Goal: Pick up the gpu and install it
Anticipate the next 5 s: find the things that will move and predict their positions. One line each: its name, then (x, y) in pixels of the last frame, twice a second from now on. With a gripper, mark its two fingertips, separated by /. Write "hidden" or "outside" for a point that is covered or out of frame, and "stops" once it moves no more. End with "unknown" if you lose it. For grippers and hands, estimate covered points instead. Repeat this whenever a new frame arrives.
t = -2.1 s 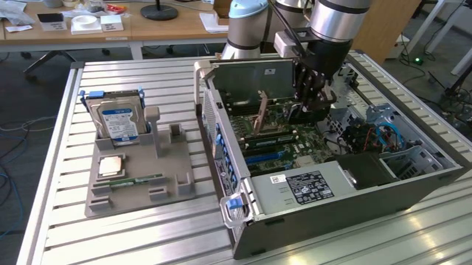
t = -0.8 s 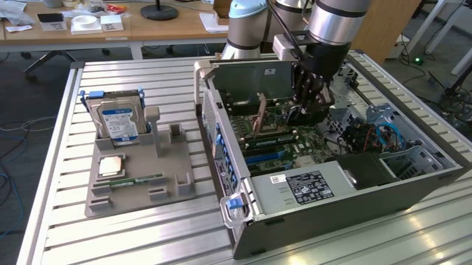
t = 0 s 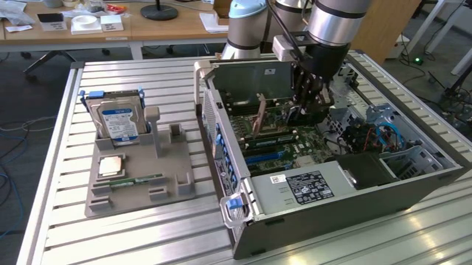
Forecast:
graphics card with metal bracket: (291, 117) (289, 119) (287, 122) (285, 125) (283, 127) (281, 130) (280, 131) (279, 132) (277, 133) (275, 134) (273, 136)
gripper: (296, 114)/(299, 119) (295, 116)/(298, 121) (293, 119)/(296, 124) (291, 122)/(294, 127) (289, 124)/(292, 130) (287, 126)/(290, 131) (286, 127)/(289, 133) (286, 129)/(289, 135) (284, 130)/(287, 136) (282, 131)/(284, 136) (281, 132)/(284, 138)

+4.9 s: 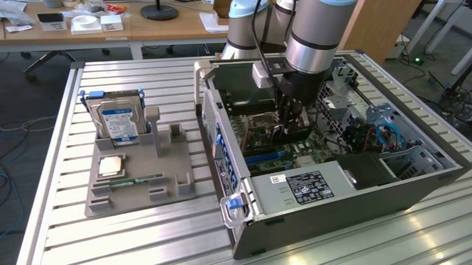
graphics card with metal bracket: (274, 135) (272, 137) (271, 137) (271, 138) (270, 139) (269, 140) (268, 141) (267, 141) stops
gripper: (281, 131)/(284, 137) (279, 133)/(282, 139) (278, 134)/(281, 140) (278, 135)/(280, 141) (276, 136)/(279, 142) (275, 136)/(277, 142) (274, 137)/(276, 143) (273, 138)/(275, 144) stops

